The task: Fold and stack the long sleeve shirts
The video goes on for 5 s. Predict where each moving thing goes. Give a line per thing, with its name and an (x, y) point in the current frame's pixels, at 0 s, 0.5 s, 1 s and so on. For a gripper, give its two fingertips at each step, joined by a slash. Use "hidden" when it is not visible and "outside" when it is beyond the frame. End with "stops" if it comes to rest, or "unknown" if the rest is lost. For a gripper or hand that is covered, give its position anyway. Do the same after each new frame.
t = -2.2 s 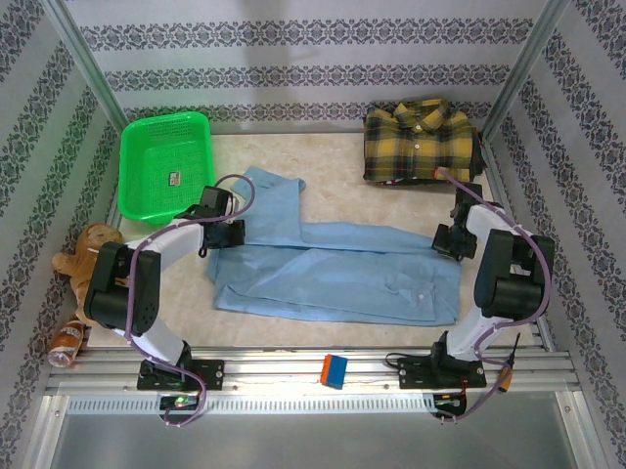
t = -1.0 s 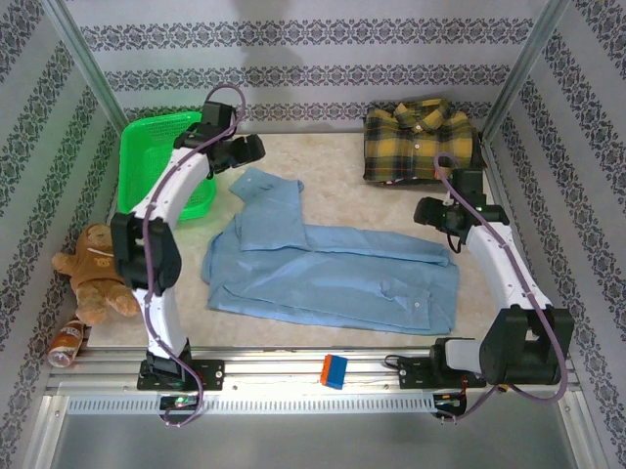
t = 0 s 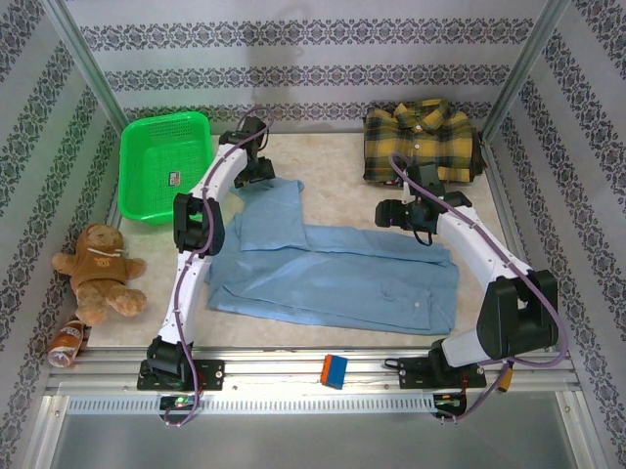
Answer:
robot's left gripper: (244, 184)/(264, 178) (251, 184)/(259, 182) (256, 171)/(256, 171) (257, 103)/(258, 103) (272, 123)/(273, 123) (285, 140)/(286, 140) (320, 124)/(321, 124) (341, 168)/(350, 174) (303, 168)/(331, 172) (282, 212)/(300, 208) (271, 233)/(287, 229)
robot's right gripper: (382, 217)/(409, 220) (380, 215)/(407, 218) (380, 212)/(406, 215) (378, 209)/(404, 212) (377, 209)/(403, 212) (375, 210)/(401, 213) (375, 210)/(400, 213) (377, 207)/(403, 210) (361, 195)/(386, 197) (353, 195)/(375, 191) (354, 193)/(371, 189)

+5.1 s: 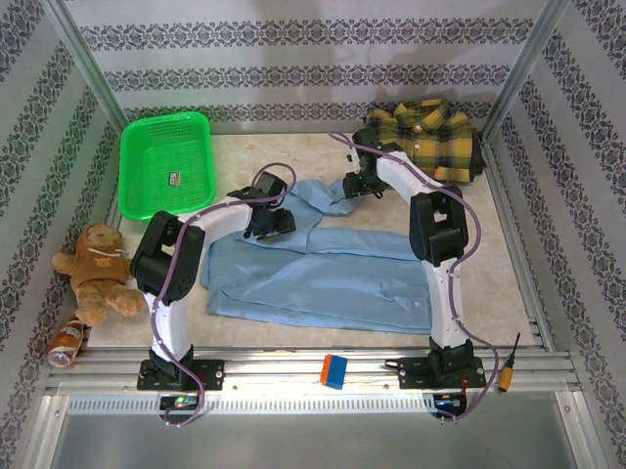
robot's left gripper: (271, 232)/(288, 227) (273, 223)/(290, 218) (248, 197)/(273, 188) (190, 189)/(219, 172) (157, 178)/(192, 159) (195, 189)/(231, 177) (255, 218)/(289, 215) (259, 233)/(288, 227) (263, 242)/(284, 237) (243, 235)/(260, 231) (238, 240)/(249, 238)
robot's right gripper: (352, 193)/(368, 190) (352, 198)/(356, 197) (352, 184)/(352, 184) (282, 195)/(282, 195) (242, 230)/(243, 230) (302, 227)/(302, 227) (378, 235)/(378, 235) (400, 239)/(401, 239) (406, 247)/(406, 247) (412, 252)/(413, 253) (417, 248)/(417, 248)

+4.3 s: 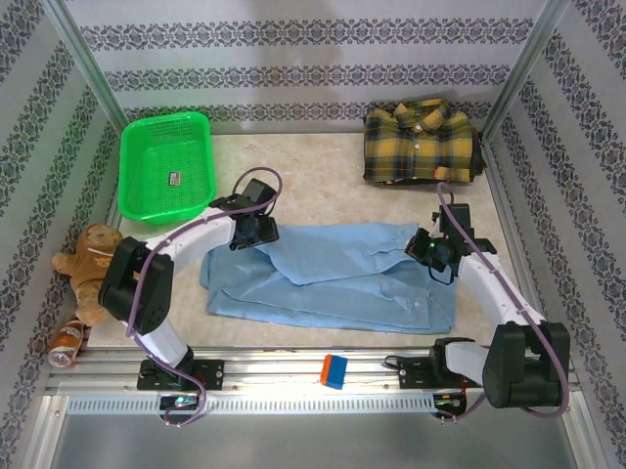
light blue long sleeve shirt: (331, 278) (330, 278) (330, 278) (330, 278) (330, 278) (330, 278) (330, 278) (329, 277) (324, 257) (313, 238) (299, 234)
robot's left gripper: (251, 239)/(270, 235) (238, 243)/(251, 239) (241, 236)/(248, 235) (249, 219)/(255, 219) (291, 228)/(297, 228) (280, 250)/(287, 249) (281, 252)/(289, 251) (276, 242)/(284, 241) (292, 198)/(298, 197) (315, 184)/(319, 183) (291, 165)/(307, 163)
robot's right gripper: (410, 249)/(410, 249) (415, 245)/(415, 245) (421, 247)/(422, 247) (422, 259)/(422, 259) (425, 264)/(426, 264) (425, 267)/(432, 271) (426, 241)/(439, 249) (418, 276)/(427, 281) (408, 294)/(417, 300) (356, 303)/(364, 309) (299, 300)/(310, 311)

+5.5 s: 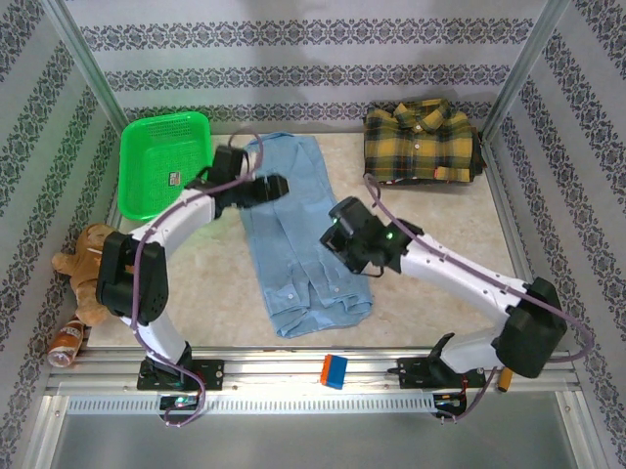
light blue long sleeve shirt: (299, 234) (299, 232) (300, 225) (298, 225) (298, 224) (298, 222) (297, 220) (296, 214) (296, 196) (297, 186) (297, 184)
robot's left gripper: (267, 195)/(286, 189) (262, 272)/(282, 265) (260, 250)/(279, 243) (241, 274)/(264, 264) (247, 301)/(262, 292) (254, 306)/(265, 298) (262, 300)/(263, 300) (266, 278)/(266, 278) (257, 241)/(258, 241) (252, 211)/(252, 210) (254, 194)/(255, 194)
robot's right gripper: (326, 243)/(339, 255) (361, 282)/(372, 286) (355, 290)/(366, 295) (337, 284)/(353, 291) (339, 297)/(355, 303) (339, 299)/(354, 304) (344, 301)/(345, 301) (339, 263)/(339, 263) (335, 214)/(335, 214) (337, 189)/(338, 190) (337, 183)/(337, 183)

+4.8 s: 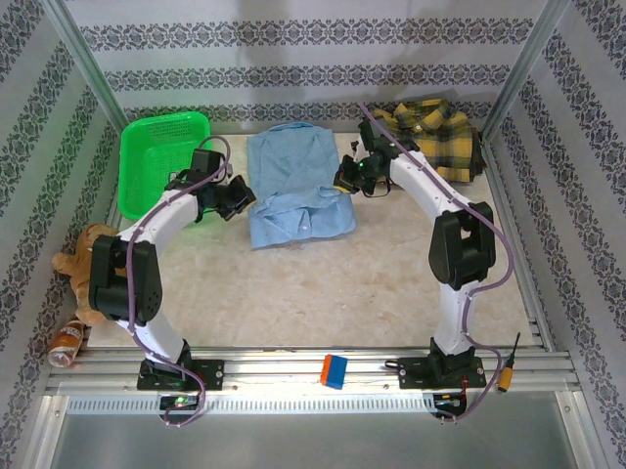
robot's left gripper: (253, 200)/(253, 200) (254, 194)/(254, 194) (249, 192)/(254, 189) (230, 159)/(249, 144) (254, 223)/(256, 221) (274, 205)/(275, 203) (258, 147)/(265, 138) (264, 188)/(276, 176) (263, 233)/(278, 220) (270, 232)/(285, 216) (268, 218)/(282, 205)
robot's right gripper: (337, 186)/(337, 186) (335, 184)/(336, 184) (330, 185)/(332, 186) (337, 145)/(357, 152) (325, 213)/(328, 214) (316, 216)/(319, 217) (313, 217)/(318, 219) (292, 207)/(297, 208) (287, 211)/(294, 214) (319, 183)/(328, 188) (327, 219)/(334, 222)

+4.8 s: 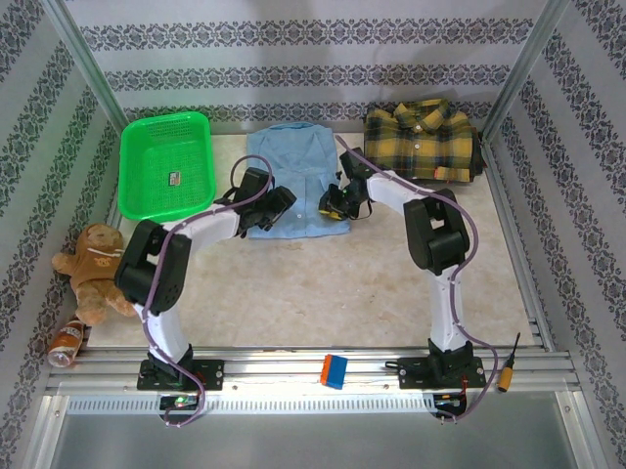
light blue long sleeve shirt: (295, 183) (312, 206) (314, 216) (306, 219) (306, 219) (306, 218) (303, 218) (290, 230) (277, 242) (276, 247) (275, 250)
robot's left gripper: (276, 215)/(290, 200) (267, 212)/(283, 203) (262, 203)/(281, 198) (220, 203)/(239, 188) (245, 247)/(255, 235) (254, 250)/(264, 239) (258, 236)/(261, 233) (229, 234)/(230, 233) (207, 242)/(208, 241) (206, 229)/(207, 229) (208, 229)/(209, 229)
robot's right gripper: (322, 210)/(329, 214) (319, 250)/(325, 255) (261, 267)/(270, 279) (280, 192)/(294, 202) (299, 214)/(315, 216) (309, 224)/(325, 227) (316, 225)/(331, 228) (327, 207)/(342, 209) (322, 227)/(332, 227) (329, 266)/(340, 266) (308, 219)/(320, 221)

